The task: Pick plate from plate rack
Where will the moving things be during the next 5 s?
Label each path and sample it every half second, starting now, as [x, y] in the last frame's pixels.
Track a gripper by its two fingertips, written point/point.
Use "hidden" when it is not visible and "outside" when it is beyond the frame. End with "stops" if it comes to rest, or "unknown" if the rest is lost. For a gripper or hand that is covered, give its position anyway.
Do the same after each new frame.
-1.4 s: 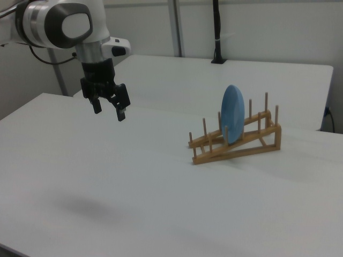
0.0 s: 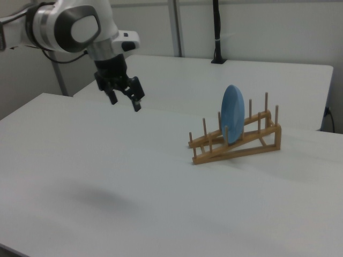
blue plate: [233, 115] [233, 115] [233, 115] [233, 115] [233, 115] [234, 113] [233, 109] [234, 92] [206, 107] [169, 134] [131, 160]
gripper: [136, 110]/[115, 103] [192, 84]/[171, 81] [240, 88]/[222, 92] [243, 110]/[234, 112] [249, 111]/[243, 112] [247, 103]/[241, 105] [243, 102]/[241, 102] [249, 84]/[247, 84] [235, 87]/[234, 87] [189, 123]/[188, 123] [160, 155]/[159, 155]

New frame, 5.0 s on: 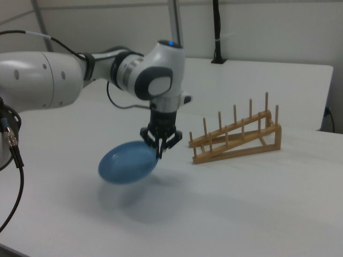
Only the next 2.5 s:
blue plate: [129, 162] [125, 178] [122, 194] stops
gripper: [159, 158]/[158, 158] [150, 179]/[149, 179] [159, 177]/[146, 177] [174, 147]/[146, 147] [166, 122]/[138, 119] [149, 107]/[124, 104]

